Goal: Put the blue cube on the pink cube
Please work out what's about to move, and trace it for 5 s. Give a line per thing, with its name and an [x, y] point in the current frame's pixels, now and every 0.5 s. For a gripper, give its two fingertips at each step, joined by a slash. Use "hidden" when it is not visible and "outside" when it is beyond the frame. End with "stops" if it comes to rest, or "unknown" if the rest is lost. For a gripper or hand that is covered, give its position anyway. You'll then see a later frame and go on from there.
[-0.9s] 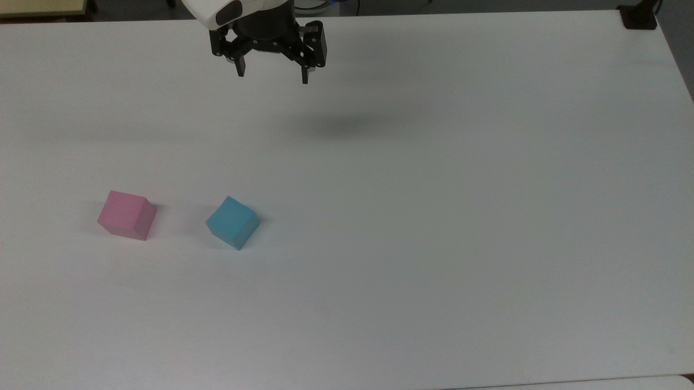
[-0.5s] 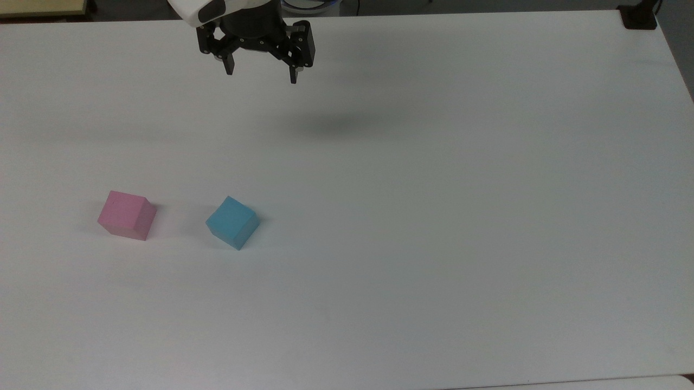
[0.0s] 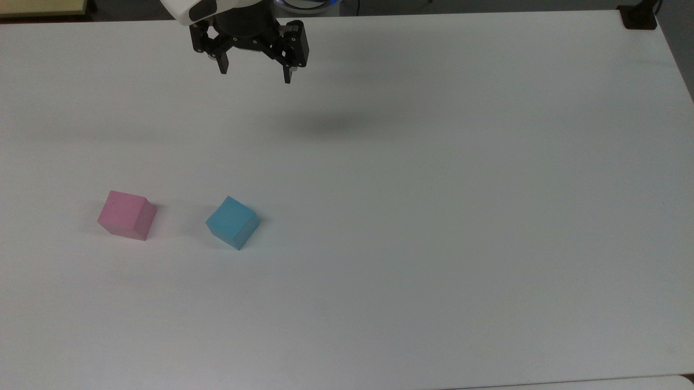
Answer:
blue cube: [233, 222] [233, 222] [233, 222] [233, 222] [232, 222] [208, 219] [148, 198] [119, 196] [110, 198] stops
gripper: [227, 69]/[285, 77] [220, 80]/[278, 89] [210, 125]/[261, 144] [204, 184]/[243, 210] [216, 204]/[252, 232] [202, 213]/[228, 225] [131, 190]/[159, 200] [95, 191]/[122, 201] [76, 183]/[126, 201] [162, 100]/[220, 116] unknown

